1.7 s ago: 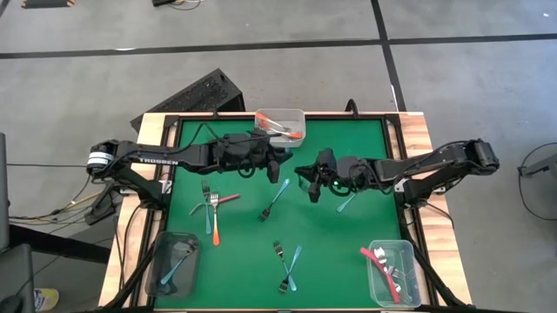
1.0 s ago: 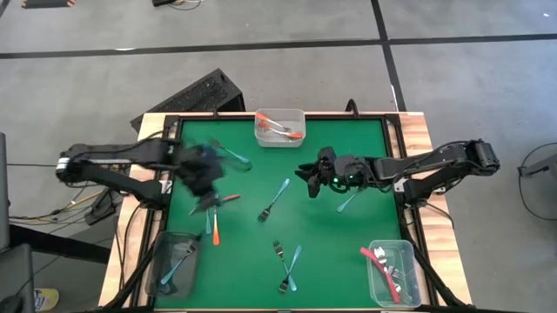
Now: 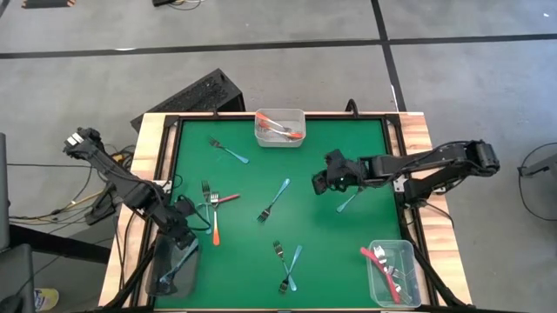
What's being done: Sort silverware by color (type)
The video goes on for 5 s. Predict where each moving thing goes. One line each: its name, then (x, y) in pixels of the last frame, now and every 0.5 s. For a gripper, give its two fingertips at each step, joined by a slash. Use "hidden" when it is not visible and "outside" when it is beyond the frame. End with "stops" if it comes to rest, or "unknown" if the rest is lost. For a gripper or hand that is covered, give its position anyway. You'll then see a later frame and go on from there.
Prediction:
blue-handled fork: (353, 196) (352, 196) (351, 196) (329, 191) (280, 180) (263, 180) (257, 179) (214, 213) (184, 247) (180, 260) (181, 261)
robot's left gripper: (184, 235)/(187, 240) (209, 217)/(215, 222) (216, 205)/(222, 209) (219, 202)/(225, 206) (250, 177)/(254, 183) (262, 169)/(264, 177) (263, 175)/(263, 176) (221, 204)/(221, 204) (186, 243)/(186, 244) (179, 238)/(184, 246) (191, 238)/(196, 245)
robot's right gripper: (312, 177)/(319, 173) (348, 185)/(356, 185) (351, 195)/(360, 196) (343, 193)/(344, 193) (278, 180)/(278, 179) (261, 184)/(261, 184) (259, 184)/(259, 183) (266, 181)/(268, 177) (271, 201)/(272, 195) (273, 206)/(271, 197) (274, 207)/(271, 198)

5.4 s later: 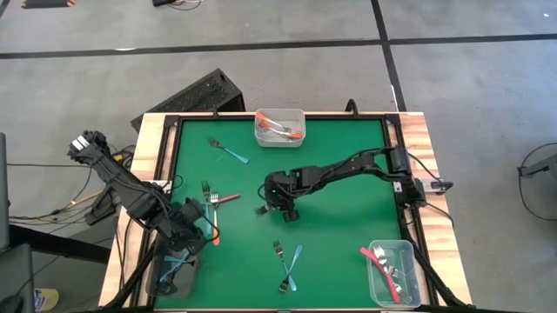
blue-handled fork: (277, 203) (271, 207) (248, 195) (245, 195) (246, 190) (240, 194) (218, 214) (197, 233) (184, 245) hidden hidden
robot's left gripper: (199, 231)/(204, 238) (216, 215)/(222, 222) (232, 192)/(237, 199) (229, 171)/(232, 181) (236, 176)/(237, 187) (242, 187)/(240, 197) (242, 184)/(242, 184) (206, 210)/(206, 210) (189, 244)/(190, 245) (191, 250)/(193, 258) (188, 255)/(189, 264)
robot's right gripper: (276, 206)/(275, 200) (266, 207)/(266, 207) (241, 191)/(241, 191) (246, 198)/(246, 197) (248, 193)/(247, 193) (247, 194)/(246, 194) (246, 194)/(245, 193) (242, 179)/(241, 176) (242, 183)/(242, 180) (243, 179)/(242, 175) (244, 184)/(243, 180)

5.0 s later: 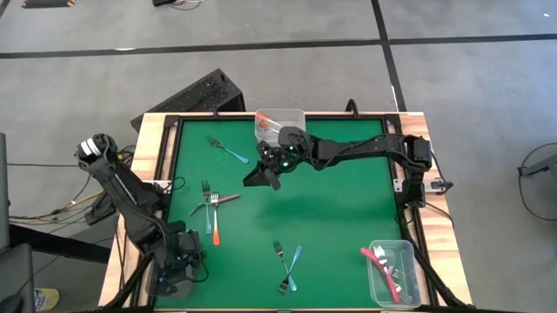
blue-handled fork: hidden hidden hidden hidden (175, 269) (176, 263) (177, 259) stops
blue-handled fork: hidden hidden hidden (175, 274) (177, 275) (178, 269) (179, 265) stops
robot's left gripper: (188, 255)/(189, 264) (187, 257)/(187, 265) (184, 263)/(185, 263) (176, 267)/(177, 268) (177, 263)/(183, 270) (178, 244)/(183, 253) (182, 243)/(185, 252) (216, 224)/(220, 234) (230, 211)/(233, 222) (232, 204)/(235, 214) (230, 206)/(233, 216)
robot's right gripper: (244, 184)/(243, 180) (244, 187)/(244, 184) (244, 186)/(243, 183) (244, 187)/(243, 184) (247, 188)/(248, 186) (274, 195)/(275, 191) (301, 213)/(303, 207) (299, 244)/(299, 238) (293, 254)/(297, 251) (292, 257)/(297, 254) (280, 260)/(284, 257)

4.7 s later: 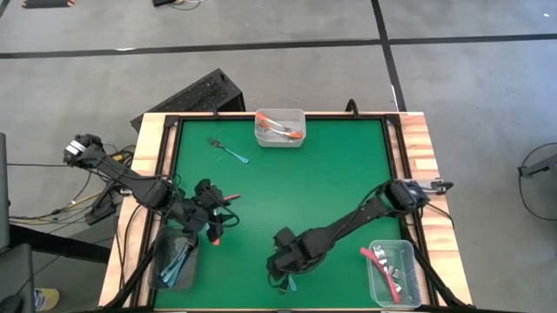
blue-handled fork: (285, 266) (285, 266) (285, 266) (285, 266) (287, 266) (291, 266) (293, 266) (293, 266) (292, 266) (291, 264) (295, 261)
blue-handled fork: (291, 270) (291, 270) (291, 270) (291, 270) (291, 270) (298, 270) (301, 270) stops
robot's left gripper: (231, 205)/(234, 215) (229, 206)/(232, 217) (228, 207)/(231, 217) (226, 213)/(229, 224) (225, 215)/(228, 225) (225, 215)/(228, 225) (225, 215)/(228, 225) (224, 214)/(227, 224) (216, 219)/(219, 229) stops
robot's right gripper: (285, 259)/(289, 256) (282, 259)/(286, 256) (282, 259)/(286, 256) (279, 254)/(284, 251) (277, 265)/(284, 260) (284, 265)/(289, 261) (298, 267)/(308, 262) (302, 268)/(313, 263) (295, 265)/(307, 260) (286, 259)/(297, 255) (294, 256)/(298, 254)

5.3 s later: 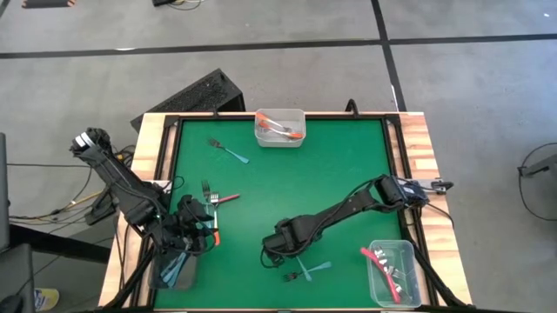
blue-handled fork: (298, 258) (262, 212) (233, 187) (222, 199) (210, 212) (197, 227) (181, 251) stops
robot's left gripper: (214, 218)/(218, 228) (220, 212)/(224, 222) (222, 185)/(227, 193) (228, 168)/(232, 172) (231, 176)/(231, 176) (200, 228)/(200, 228) (181, 242)/(182, 242) (179, 242)/(186, 244) (185, 241)/(192, 242) (204, 216)/(210, 218) (204, 191)/(211, 192)
robot's right gripper: (293, 251)/(294, 250) (258, 198)/(258, 198) (230, 184)/(230, 184) (227, 168)/(227, 168) (229, 158)/(230, 156) (238, 158)/(240, 156) (241, 156)/(243, 155) (240, 165)/(243, 160) (241, 160)/(245, 154) (238, 152)/(241, 145) (269, 144)/(272, 140)

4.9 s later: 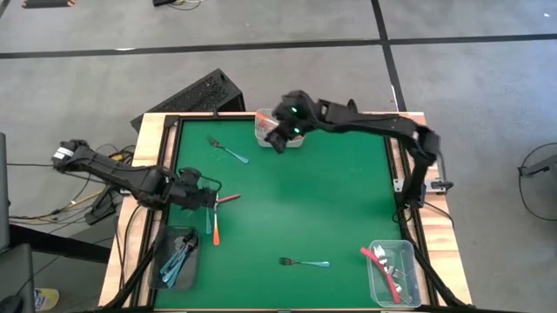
blue-handled fork: (229, 151) (229, 151) (229, 151) (228, 152) (227, 152) (231, 158) (238, 157) (243, 169) (244, 187) (223, 228) (191, 245)
robot's left gripper: (206, 196)/(212, 197) (218, 176)/(224, 175) (222, 158)/(227, 156) (228, 154)/(234, 151) (221, 151)/(224, 150) (231, 154)/(232, 154) (241, 155)/(242, 155) (245, 171)/(245, 171) (238, 178)/(239, 182) (216, 188)/(217, 193) (203, 181)/(206, 185)
robot's right gripper: (263, 140)/(267, 135) (278, 144)/(281, 140) (285, 147)/(288, 143) (292, 152)/(295, 147) (294, 154)/(298, 149) (292, 159)/(296, 156) (261, 159)/(265, 158) (258, 161)/(263, 159) (269, 173)/(269, 173) (240, 204)/(240, 204) (201, 221)/(201, 220)

